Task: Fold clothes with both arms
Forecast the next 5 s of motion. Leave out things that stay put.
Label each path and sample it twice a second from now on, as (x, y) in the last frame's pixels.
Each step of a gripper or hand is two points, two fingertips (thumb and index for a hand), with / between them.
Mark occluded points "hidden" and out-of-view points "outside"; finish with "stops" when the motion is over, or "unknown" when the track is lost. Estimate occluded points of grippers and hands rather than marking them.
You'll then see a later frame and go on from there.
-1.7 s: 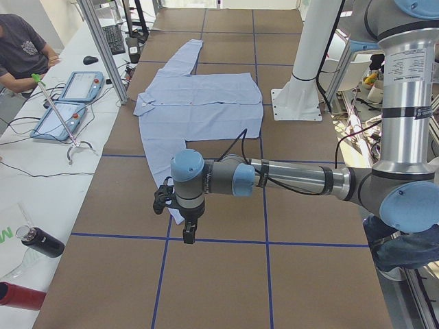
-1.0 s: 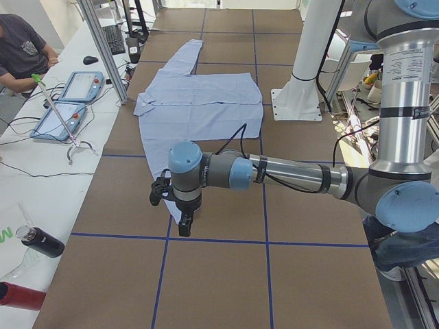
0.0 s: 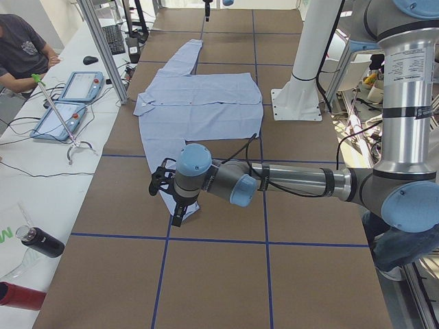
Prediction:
hand on the left: (42, 75)/(46, 75) (41, 75)/(46, 74) (41, 74)/(46, 73) (42, 73)/(47, 71) (42, 72)/(49, 68) (45, 69)/(53, 66) (50, 63)/(58, 63) (54, 58)/(64, 60) stops
robot's right gripper: (208, 22)/(207, 17) (204, 34)/(204, 29) (201, 38)/(202, 33) (201, 41)/(202, 36) (202, 42)/(202, 39) (202, 42)/(203, 39) (202, 42)/(202, 40) (201, 41)/(201, 41) (197, 35)/(197, 35) (189, 32)/(189, 32) (181, 49)/(181, 49)

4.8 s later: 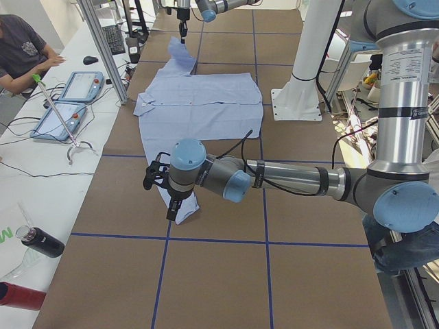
robot's left gripper: (172, 215)/(180, 192) (173, 216)/(181, 193) (175, 219)/(182, 196) (175, 220)/(183, 197) (176, 221)/(183, 198) (174, 223)/(181, 199) (174, 223)/(180, 200) (177, 206)/(178, 184) (183, 208)/(180, 188) (186, 224)/(181, 205) (192, 222)/(186, 206)
robot's right gripper: (183, 44)/(183, 44) (178, 53)/(178, 53) (173, 69)/(173, 69) (174, 85)/(174, 85) (183, 103)/(183, 103) (189, 113)/(186, 108) (189, 109)/(184, 100) (181, 87)/(179, 79) (185, 61)/(184, 54) (192, 42)/(189, 35) (193, 40)/(190, 33)

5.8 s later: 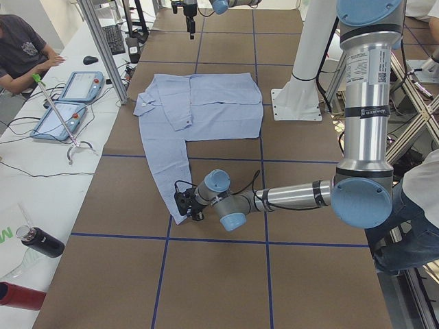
light blue shirt: (191, 119) (191, 119) (191, 119) (191, 119) (191, 119) (192, 119) (192, 118) (193, 117) (194, 114) (197, 109) (198, 107)
robot's left gripper: (189, 215)/(186, 207) (189, 215)/(187, 207) (189, 216)/(187, 209) (189, 217)/(187, 211) (189, 217)/(188, 212) (188, 212)/(187, 212) (185, 199)/(185, 198) (180, 163)/(180, 163) (174, 117)/(174, 117) (176, 83)/(176, 83) (180, 67)/(180, 67)
robot's right gripper: (192, 39)/(190, 33) (192, 39)/(189, 33) (192, 39)/(190, 33) (193, 40)/(190, 33) (193, 40)/(190, 33) (193, 40)/(190, 33) (193, 40)/(191, 33) (196, 40)/(193, 33) (200, 39)/(198, 33) stops

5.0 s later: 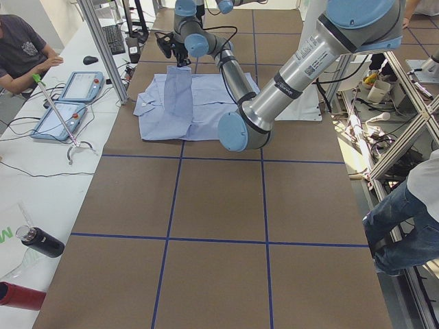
robot's left gripper: (180, 68)/(179, 68) (179, 68)/(179, 68) (177, 64)/(177, 64) (179, 68)/(179, 67) (187, 70)/(187, 70) (199, 72)/(197, 66) (202, 81)/(198, 67) (209, 85)/(204, 70) (214, 86)/(210, 71) stops
robot's right gripper: (201, 37)/(200, 31) (201, 37)/(200, 30) (201, 37)/(200, 31) (202, 38)/(200, 31) (201, 38)/(200, 31) (201, 37)/(200, 30) (203, 37)/(203, 31) (215, 50)/(215, 44) (235, 63)/(235, 57) (245, 71)/(245, 64) (250, 74)/(250, 68)

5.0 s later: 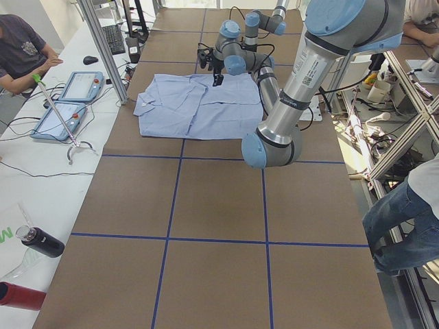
hand on the left: (54, 58)/(62, 60) (51, 57)/(60, 59) (49, 57)/(57, 58) (47, 64)/(53, 63) (44, 70)/(49, 69) (40, 75)/(45, 77) (37, 81)/(41, 84) stops

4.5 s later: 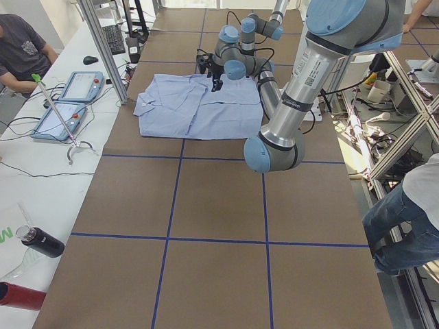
robot's left gripper: (213, 91)/(209, 78) (213, 91)/(209, 78) (213, 92)/(209, 79) (219, 99)/(214, 87) (242, 116)/(236, 104) (253, 132)/(247, 121) (255, 138)/(249, 128) (255, 139)/(250, 131) (255, 140)/(251, 134) stops
robot's right gripper: (248, 78)/(248, 73) (248, 77)/(248, 74) (248, 75)/(248, 75) (247, 73)/(247, 73) (246, 70)/(246, 70) (244, 67)/(244, 67) stops

